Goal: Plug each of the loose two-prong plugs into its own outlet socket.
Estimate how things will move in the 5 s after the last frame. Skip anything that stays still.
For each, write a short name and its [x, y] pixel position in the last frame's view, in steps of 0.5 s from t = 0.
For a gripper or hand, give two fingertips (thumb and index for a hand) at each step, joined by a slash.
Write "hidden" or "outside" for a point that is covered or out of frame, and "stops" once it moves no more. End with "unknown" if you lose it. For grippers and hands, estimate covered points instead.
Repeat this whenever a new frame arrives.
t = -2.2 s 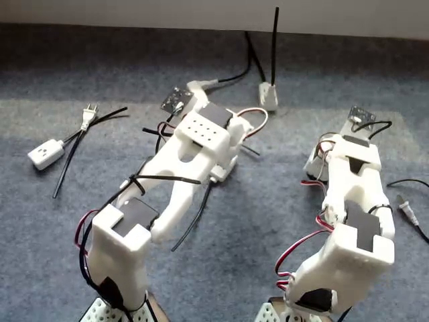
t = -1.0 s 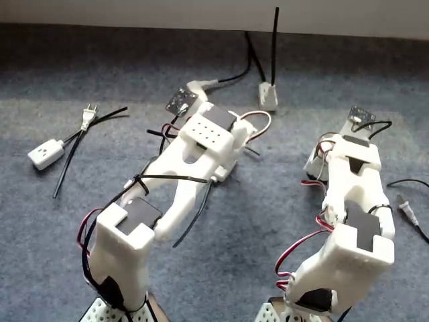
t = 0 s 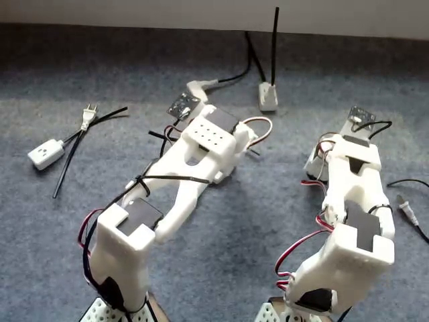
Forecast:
white outlet socket with black cord: [221, 168] [213, 170] [191, 179] [193, 170] [194, 166] stops
left gripper: [213, 166]/[222, 160] [206, 170]/[217, 169] [193, 181]/[210, 198] [201, 168]/[227, 186] [225, 135]/[281, 136] [188, 120]/[248, 108] [186, 135]/[240, 124] [133, 117]/[191, 100] [79, 102]/[140, 77] [84, 126]/[138, 105] [84, 126]/[138, 105]
right gripper: [323, 181]/[314, 179] [323, 181]/[314, 179] [323, 181]/[314, 179] [323, 181]/[314, 179] [323, 181]/[314, 179] [323, 181]/[314, 179] [323, 181]/[314, 179] [322, 176]/[313, 174] [305, 165]/[296, 164] [232, 143]/[223, 149] [206, 162]/[199, 177]

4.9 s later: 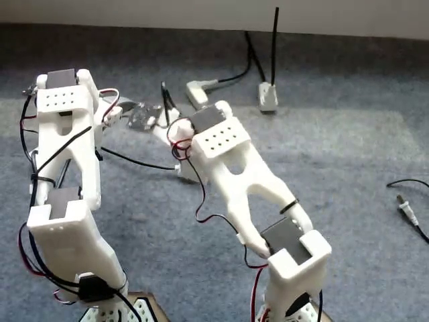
white outlet socket with black cord: [194, 166] hidden hidden hidden hidden hidden hidden hidden hidden hidden [298, 78]
white two-prong plug with black cord: [202, 148] [199, 148] [197, 151] [197, 157] hidden [339, 74] [320, 72] [316, 81] stops
white outlet socket with black cord: [267, 97] [267, 97] [267, 97] [267, 97] [267, 97] [269, 96] [259, 95] stops
white two-prong plug with black cord: [271, 93] [271, 93] [271, 93] [271, 93] [271, 93] [278, 91] [247, 97] [239, 98] stops
left gripper: [84, 126]/[138, 105] [84, 126]/[138, 105] [84, 126]/[138, 105] [84, 126]/[138, 105] [84, 126]/[138, 105] [84, 126]/[138, 105] [84, 127]/[139, 106] [84, 127]/[139, 106] [88, 128]/[142, 107] [93, 130]/[147, 109] [97, 132]/[151, 111]
right gripper: [208, 163]/[200, 176] [198, 161]/[192, 179] [193, 163]/[188, 185] [197, 171]/[193, 193] [231, 154]/[223, 174] [305, 88]/[292, 104] [307, 73]/[293, 85] [306, 75]/[291, 87] outside outside outside
human hand: outside outside outside outside outside outside [294, 319]/[324, 309] [353, 321]/[382, 316] outside outside outside

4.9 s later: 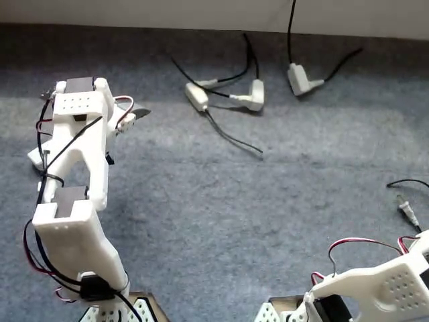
white outlet socket with black cord: [410, 182] [414, 176] [418, 168] [416, 142] [410, 121] [328, 138] [275, 176] [240, 194] [221, 192] [214, 189] [214, 189]
left gripper: [97, 132]/[151, 111] [97, 132]/[151, 111] [97, 132]/[151, 111] [97, 132]/[151, 111] [97, 132]/[151, 111] [97, 132]/[151, 111] [97, 132]/[151, 111] [97, 132]/[151, 111] [97, 132]/[151, 111] [94, 126]/[147, 104] [88, 116]/[140, 93]
right gripper: outside outside outside outside [416, 151]/[401, 145] [337, 145]/[319, 142] [284, 177]/[265, 176] [250, 191]/[232, 196] [230, 188]/[211, 198] [249, 192]/[231, 201] [294, 202]/[279, 207]

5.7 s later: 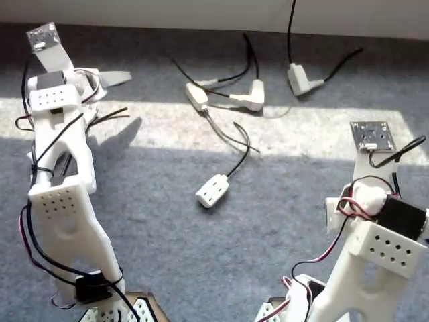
white two-prong plug with black cord: [86, 121] [86, 121] [85, 122] [80, 123] [71, 122] [66, 121] [62, 125] [64, 122] [69, 112] [71, 98] [147, 86]
white outlet socket with black cord: [47, 154] [47, 154] [46, 152] [40, 146] [35, 150] [32, 152] stops
left gripper: [79, 103]/[131, 76] [78, 112]/[132, 100] [78, 118]/[127, 123] [78, 123]/[103, 133] [75, 103]/[94, 110] [64, 102]/[77, 107] [55, 126]/[67, 129] [59, 121]/[70, 123] [65, 109]/[76, 112] [68, 92]/[79, 95] [141, 86]/[151, 91]
right gripper: [357, 216]/[345, 215] [356, 219]/[344, 217] [355, 220]/[344, 219] [356, 220]/[345, 219] [351, 223]/[341, 222] [345, 228]/[336, 227] [343, 231]/[333, 229] [343, 231]/[333, 229] [343, 231]/[333, 229] [343, 231]/[333, 229] [344, 225]/[335, 224]

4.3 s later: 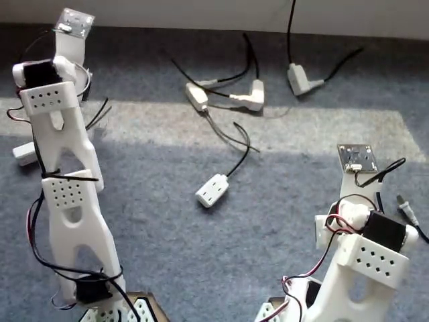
white two-prong plug with black cord: [72, 106] [116, 91] [176, 113] [206, 140] [223, 155] [226, 175] [231, 186] [238, 184] [237, 184] [236, 183] [231, 179]
left gripper: [69, 102]/[80, 105] [112, 88]/[123, 92] [169, 116]/[179, 120] [197, 146]/[208, 150] [214, 163]/[225, 166] [219, 175]/[228, 181] [226, 182]/[234, 191] [235, 181]/[243, 191] [233, 184]/[241, 192] [230, 183]/[239, 190] [225, 177]/[234, 185]
right gripper: [343, 231]/[333, 229] [343, 228]/[334, 226] [334, 228]/[326, 226] [313, 200]/[305, 199] [288, 152]/[281, 151] [253, 152]/[247, 152] [238, 149]/[232, 150] [253, 140]/[247, 142] [254, 143]/[249, 144] [256, 144]/[251, 145] [273, 151]/[268, 151]

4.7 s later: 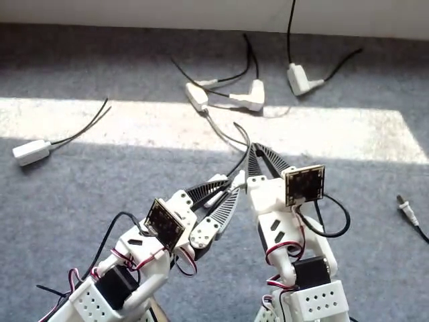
white two-prong plug with black cord: [236, 182] [227, 177] [219, 172] hidden hidden hidden hidden hidden hidden hidden hidden
left gripper: [230, 180]/[239, 188] [221, 175]/[231, 183] [212, 169]/[222, 177] [206, 170]/[216, 178] [206, 176]/[213, 185] [208, 181]/[212, 191] [209, 183]/[211, 193] [210, 184]/[210, 194] [206, 182]/[206, 192] [204, 179]/[205, 189] [207, 182]/[208, 192]
right gripper: [257, 143]/[252, 144] [284, 156]/[279, 156] [311, 169]/[306, 169] [328, 174]/[323, 174] [329, 170]/[324, 170] stops

